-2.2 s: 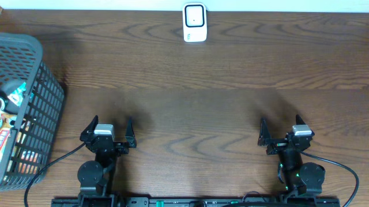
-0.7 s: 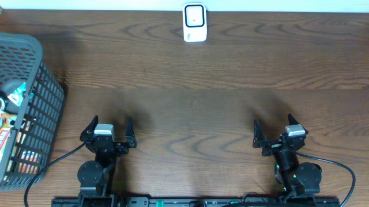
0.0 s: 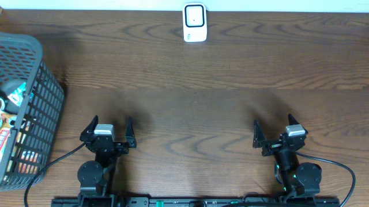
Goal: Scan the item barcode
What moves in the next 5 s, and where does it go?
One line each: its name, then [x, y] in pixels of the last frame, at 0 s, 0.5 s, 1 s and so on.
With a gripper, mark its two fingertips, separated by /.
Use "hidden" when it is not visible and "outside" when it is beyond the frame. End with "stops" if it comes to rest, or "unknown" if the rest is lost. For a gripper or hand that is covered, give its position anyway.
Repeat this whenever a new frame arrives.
robot's left gripper: [98, 116]/[129, 118] [98, 116]/[129, 118] [98, 116]/[129, 118] [127, 112]/[152, 129] [93, 100]/[126, 123] [92, 43]/[131, 52] outside/[32, 36] outside outside outside outside/[11, 118]

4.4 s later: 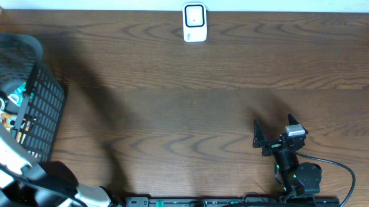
robot's left gripper: outside outside/[5, 110] outside/[19, 128] outside/[27, 129] outside/[29, 141] outside/[24, 135] outside/[29, 124] [10, 127]/[25, 123] [4, 120]/[18, 116] [14, 126]/[27, 121] [15, 124]/[41, 113]

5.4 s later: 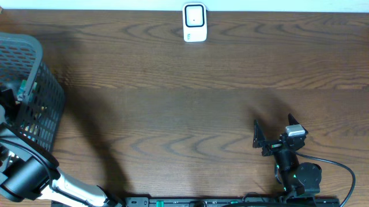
white and yellow snack bag: [12, 131] [11, 129] [7, 124] [7, 119] [18, 117] [22, 116] [23, 116] [23, 116] [24, 115] [22, 109] [8, 96]
robot's left gripper: [14, 128]/[31, 121] [17, 125]/[18, 125] outside outside outside outside/[5, 97] [0, 110]/[23, 95] [3, 105]/[26, 92] [13, 119]/[35, 106] [18, 113]/[19, 112] outside

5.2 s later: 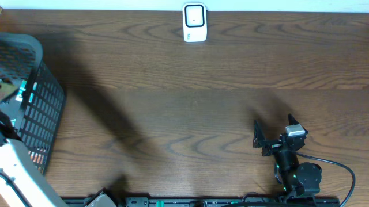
white and yellow snack bag: [3, 91] [70, 63] [139, 44] [184, 67] [206, 83] [214, 90] [217, 92] [217, 93] [217, 94] [215, 94] [212, 95]
robot's left gripper: outside [28, 16]/[30, 15] [146, 44]/[147, 44] [191, 79]/[195, 79] [191, 70]/[200, 69] [204, 68]/[213, 68] [212, 83]/[220, 83] [204, 91]/[212, 92] [206, 69]/[215, 69] [213, 99]/[221, 101] [197, 93]/[205, 95]

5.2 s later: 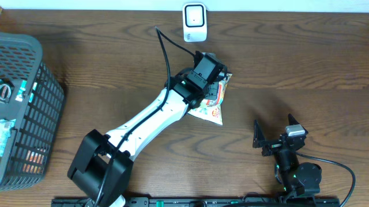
white and yellow snack bag: [211, 95] [211, 96] [209, 103] [209, 103] [208, 102] [207, 102] [207, 103] [206, 103] [206, 103] [202, 104] [202, 104]
robot's left gripper: [203, 81]/[212, 83] [204, 107]/[212, 109] [201, 103]/[208, 104] [214, 88]/[219, 88] [207, 89]/[211, 90] [201, 94]/[206, 95] [205, 120]/[209, 121] [221, 112]/[225, 112] [213, 103]/[217, 104] [204, 99]/[213, 101] [135, 36]/[154, 35]

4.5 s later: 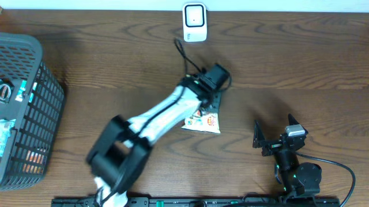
white and yellow snack bag: [202, 104] [202, 104] [202, 104] [202, 104] [202, 104] [202, 104] [202, 104] [202, 104] [202, 104] [202, 98] [201, 83]
robot's left gripper: [204, 99]/[213, 101] [135, 36]/[154, 35] outside outside outside [104, 50]/[105, 50] [179, 107]/[180, 107] [199, 135]/[200, 136] [202, 135]/[203, 136] [205, 130]/[206, 130] [188, 102]/[189, 102]

